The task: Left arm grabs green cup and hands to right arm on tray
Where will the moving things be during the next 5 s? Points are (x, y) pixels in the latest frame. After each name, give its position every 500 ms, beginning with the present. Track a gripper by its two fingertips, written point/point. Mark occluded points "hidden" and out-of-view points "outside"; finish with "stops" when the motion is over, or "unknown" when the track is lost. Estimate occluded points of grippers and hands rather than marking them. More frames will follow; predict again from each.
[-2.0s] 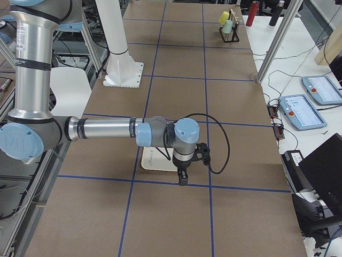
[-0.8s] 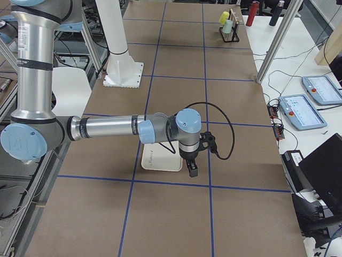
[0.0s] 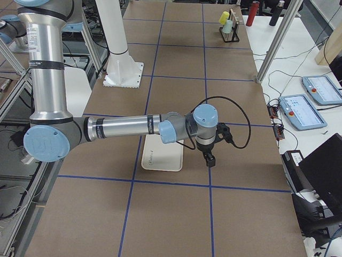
robot's left gripper: outside outside/(212, 4) (221, 8)/(221, 12) (227, 13)/(227, 18) (228, 18)/(228, 24) (227, 21)/(227, 27) (227, 21)/(227, 27) (227, 22)/(227, 28) (227, 22)/(227, 28) (227, 23)/(227, 27) (229, 21)/(229, 25)
robot's right gripper: (200, 148)/(208, 164) (211, 127)/(219, 141) (218, 108)/(224, 121) (218, 103)/(225, 116) stops

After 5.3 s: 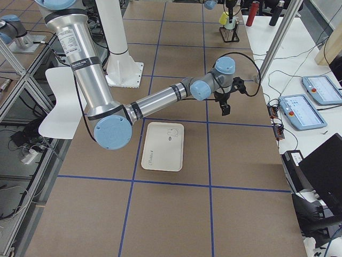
pale green cup: (230, 23) (230, 13) (228, 8) (226, 13) (223, 17) (217, 21) (209, 23) (200, 26) (193, 27) (186, 29) (181, 29)
robot's left gripper: (230, 18)/(230, 22) (230, 9)/(230, 12) (227, 4)/(227, 6) (226, 9)/(228, 10) (222, 17)/(225, 15) (214, 22)/(218, 19) (204, 24)/(208, 20) (192, 25)/(197, 20) (184, 27)/(189, 21) (180, 29)/(186, 23) (178, 29)/(184, 23)
robot's right gripper: (217, 102)/(224, 114) (217, 102)/(224, 114) (217, 100)/(222, 112) (216, 90)/(220, 103) (216, 76)/(216, 91) (214, 63)/(213, 78) (207, 47)/(207, 64) (197, 34)/(197, 50) (187, 24)/(185, 39) (182, 20)/(179, 34) (182, 19)/(179, 31)

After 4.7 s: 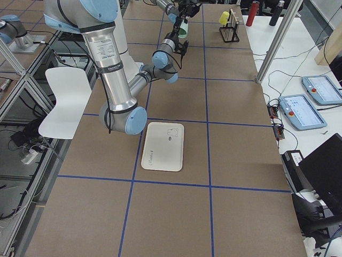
pale green cup: (183, 30) (180, 29) (177, 28) (176, 27) (176, 28) (176, 28) (178, 29) (180, 30) (182, 32) (191, 42) (203, 59)
robot's left gripper: (179, 29)/(185, 23) (177, 29)/(182, 24) (173, 28)/(179, 23) (173, 29)/(179, 23) (173, 29)/(179, 23) (173, 29)/(179, 23) (174, 27)/(181, 17) (175, 26)/(182, 16) (176, 27)/(183, 17) (182, 24)/(189, 14) (190, 26)/(194, 18)
robot's right gripper: (182, 19)/(178, 32) (182, 18)/(179, 31) (182, 19)/(179, 32) (181, 20)/(178, 31) (180, 23)/(179, 27) (180, 24)/(179, 26) (180, 25)/(179, 27) (179, 25)/(179, 26) (183, 27)/(183, 28) (198, 38)/(198, 39) (209, 54)/(209, 54)

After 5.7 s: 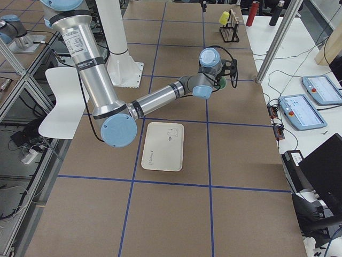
pale green cup: (220, 82) (224, 104) (213, 113) (200, 121) (187, 129) (176, 135) (174, 138) (171, 140) stops
robot's left gripper: (204, 13)/(204, 9) (209, 3)/(208, 3) outside/(202, 3) outside/(192, 2) outside/(189, 2) stops
robot's right gripper: (219, 76)/(219, 77) (224, 95)/(224, 96) (219, 113)/(219, 114) (200, 113)/(200, 114) (185, 126)/(185, 126) (176, 131)/(176, 131) (173, 132)/(173, 133) (171, 135)/(171, 136) (171, 131)/(172, 138) (174, 124)/(176, 137) (185, 128)/(189, 141)

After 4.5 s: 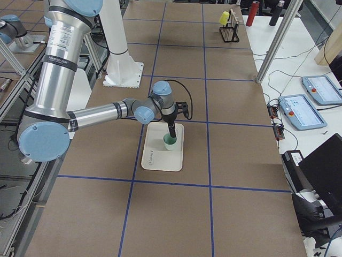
robot's left gripper: outside/(189, 2) outside/(188, 3) outside/(188, 0) outside outside outside stops
robot's right gripper: (174, 124)/(176, 137) (184, 128)/(188, 140) (194, 141)/(200, 156) (199, 161)/(205, 178) (194, 168)/(197, 187) (190, 169)/(193, 188) (187, 170)/(189, 188) stops

